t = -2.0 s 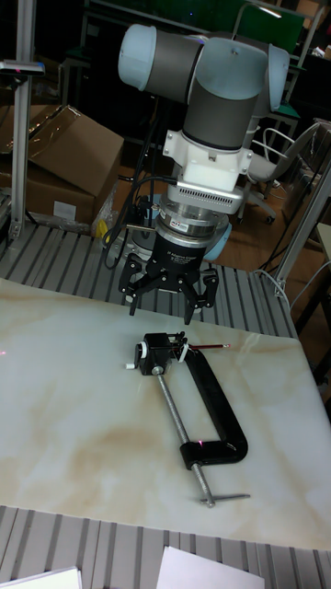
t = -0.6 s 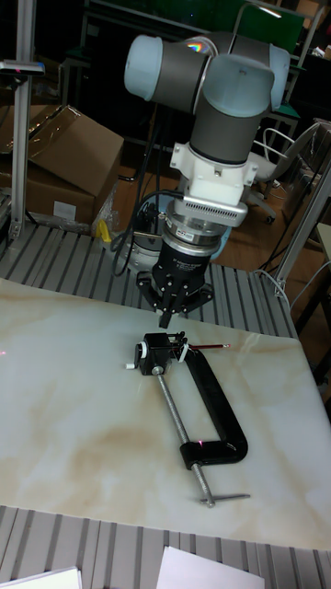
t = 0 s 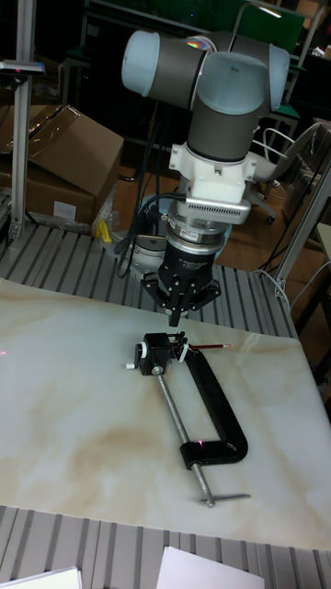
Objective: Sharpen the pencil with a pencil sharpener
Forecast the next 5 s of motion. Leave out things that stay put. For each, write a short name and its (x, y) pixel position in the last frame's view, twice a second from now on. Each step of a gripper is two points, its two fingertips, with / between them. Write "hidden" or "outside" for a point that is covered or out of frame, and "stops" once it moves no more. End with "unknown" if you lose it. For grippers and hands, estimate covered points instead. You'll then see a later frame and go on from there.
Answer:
black two-finger gripper: (172, 326)/(175, 327) (168, 327)/(178, 327) (160, 329)/(174, 327) (147, 334)/(162, 328) (127, 331)/(141, 322) (126, 336)/(137, 322) (135, 341)/(142, 324) (130, 338)/(136, 322) (122, 333)/(127, 319) (121, 331)/(126, 318) (127, 333)/(131, 320)

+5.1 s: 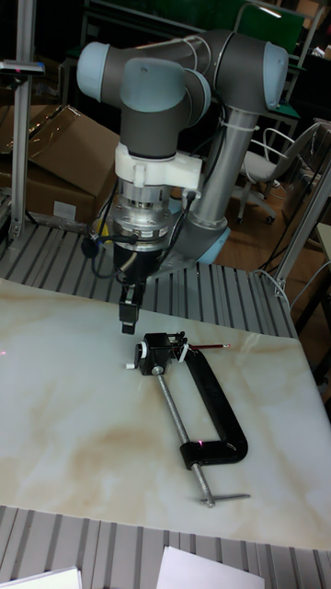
black two-finger gripper: (128, 333)/(132, 320) (131, 339)/(135, 326) (134, 346)/(138, 334) (134, 361)/(135, 348) (132, 367)/(133, 353) (130, 371)/(130, 356) (127, 372)/(126, 358) (122, 366)/(121, 352) (125, 370)/(124, 355) (129, 376)/(128, 362) (124, 375)/(124, 364)

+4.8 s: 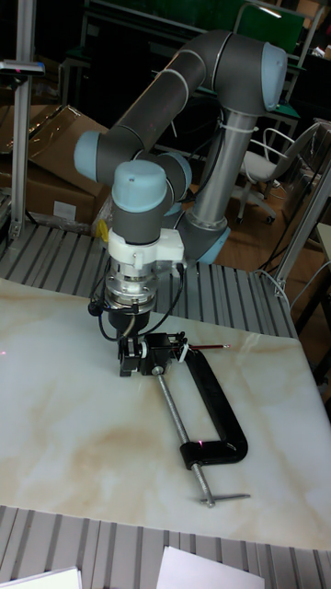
black hand-crank pencil sharpener: (158, 353) (158, 353) (158, 353) (158, 353) (158, 353) (159, 351) (159, 349) (158, 348) (158, 348) (160, 347) (161, 347)
black two-finger gripper: (125, 376)/(124, 363) (123, 374)/(123, 365) (122, 373)/(122, 366) (126, 375)/(126, 369) (129, 377)/(129, 372) (131, 367)/(131, 362) (133, 357)/(133, 351) (132, 348)/(132, 343) (130, 341)/(130, 336) (132, 338)/(132, 334) (133, 336)/(133, 331)

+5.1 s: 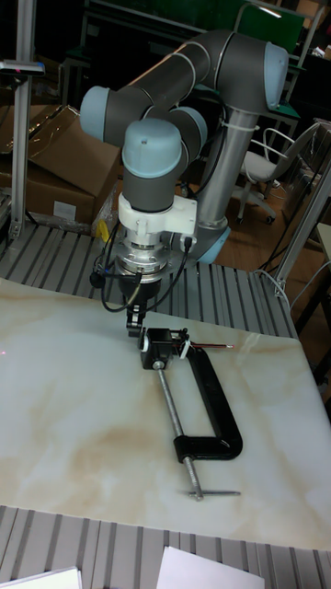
black two-finger gripper: (133, 336)/(133, 331) (133, 334)/(133, 329) (133, 332)/(133, 328) (132, 331)/(132, 327) (130, 332)/(130, 327) (128, 333)/(128, 328) (129, 337)/(129, 331) (130, 340)/(130, 335) (130, 344)/(130, 339) (129, 350)/(129, 344) (129, 354)/(129, 349)

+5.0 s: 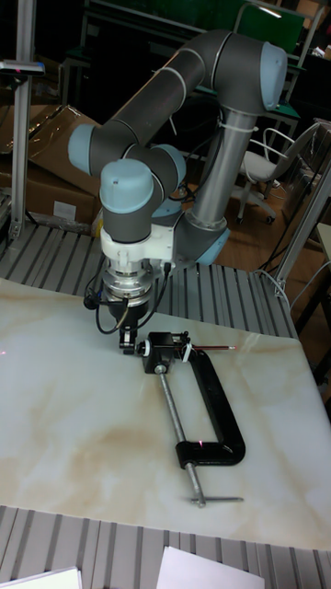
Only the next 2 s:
black hand-crank pencil sharpener: (162, 351) (161, 354) (160, 358) stops
black C-clamp: (206, 424) (207, 429) (207, 433) stops
black two-finger gripper: (129, 354)/(129, 349) (126, 362)/(127, 348) (124, 369)/(125, 347) (115, 356)/(119, 335) (103, 339)/(111, 320)

